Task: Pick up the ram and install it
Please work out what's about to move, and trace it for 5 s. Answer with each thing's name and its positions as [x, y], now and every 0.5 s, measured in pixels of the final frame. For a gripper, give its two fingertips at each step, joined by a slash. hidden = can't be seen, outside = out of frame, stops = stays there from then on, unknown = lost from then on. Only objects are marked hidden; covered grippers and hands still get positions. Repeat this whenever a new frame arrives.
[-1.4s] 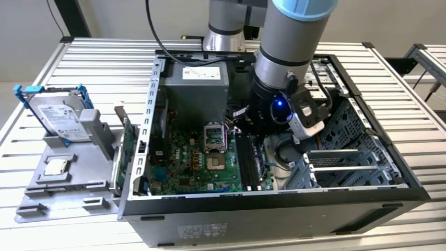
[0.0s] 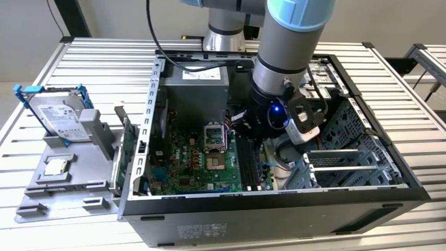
gripper: [256, 146]/[256, 146] [255, 147]/[255, 147] [255, 148]/[255, 148] [254, 148]/[254, 148] [254, 148]/[254, 148] [254, 149]/[254, 149] [254, 150]/[254, 150] [253, 150]/[253, 150] [273, 146]/[236, 147] [273, 144]/[236, 145] [275, 138]/[237, 139]

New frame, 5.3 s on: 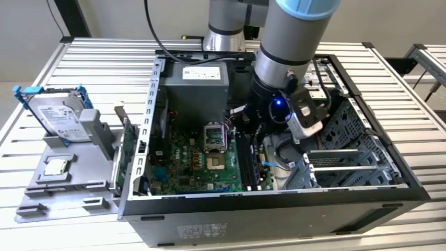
gripper: [276, 138]/[237, 139] [255, 142]/[255, 142] stops

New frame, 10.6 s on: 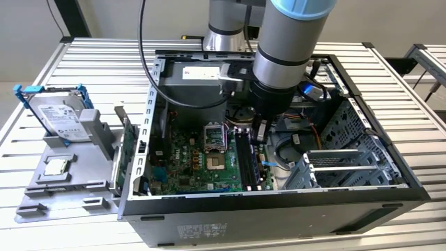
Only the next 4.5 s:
gripper: [256, 143]/[256, 143] [255, 143]/[255, 143] [255, 143]/[255, 143] [255, 143]/[255, 143] [255, 143]/[255, 143] [255, 144]/[255, 144] [256, 150]/[256, 150] [255, 152]/[255, 152] [255, 150]/[255, 150] [257, 145]/[257, 145]

